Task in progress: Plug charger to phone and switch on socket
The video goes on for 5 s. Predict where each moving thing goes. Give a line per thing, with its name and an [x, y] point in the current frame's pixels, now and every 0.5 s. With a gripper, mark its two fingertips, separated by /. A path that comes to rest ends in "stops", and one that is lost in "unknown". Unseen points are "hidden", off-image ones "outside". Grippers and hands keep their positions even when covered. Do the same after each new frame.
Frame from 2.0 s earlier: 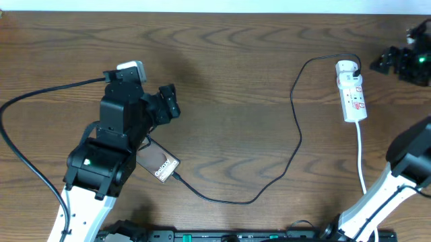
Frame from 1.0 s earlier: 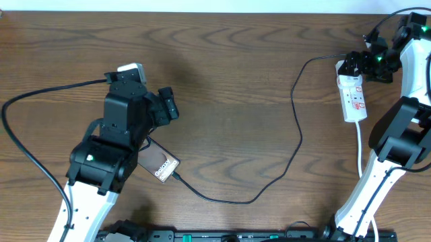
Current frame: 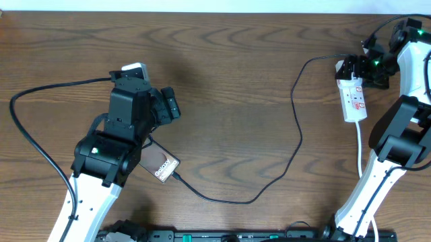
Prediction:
robot's left gripper: [141, 98]/[173, 91] [141, 98]/[173, 91] [141, 98]/[173, 91] [140, 100]/[173, 93] [141, 100]/[173, 93] [140, 103]/[173, 96] [140, 103]/[172, 96] [140, 104]/[172, 97] [140, 106]/[172, 99] [140, 106]/[172, 99] [134, 129]/[167, 123]
robot's right gripper: [337, 78]/[363, 85] [335, 82]/[360, 89] [332, 82]/[358, 88] [331, 82]/[357, 89] [330, 81]/[357, 88] [330, 80]/[356, 88] [339, 71]/[364, 83] [391, 49]/[426, 66] outside stops

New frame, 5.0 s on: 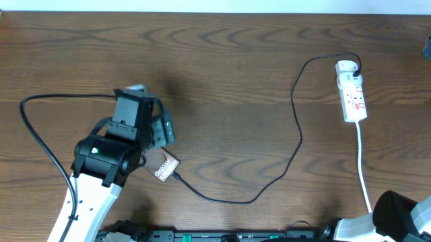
robot's left gripper: [134, 129]/[167, 123] [125, 124]/[157, 118] [97, 126]/[130, 123] [110, 132]/[143, 132] [107, 141]/[137, 136] stops
robot's right gripper: outside outside outside outside outside outside outside outside outside outside [397, 26]/outside

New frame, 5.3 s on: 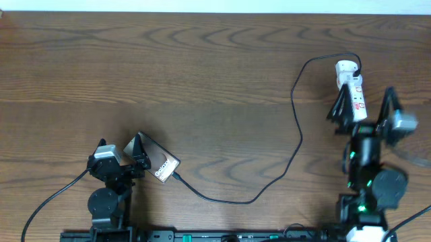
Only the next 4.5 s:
robot's right gripper: [346, 85]/[387, 89] [333, 111]/[369, 118] [330, 125]/[365, 135] [332, 136]/[367, 147] stops

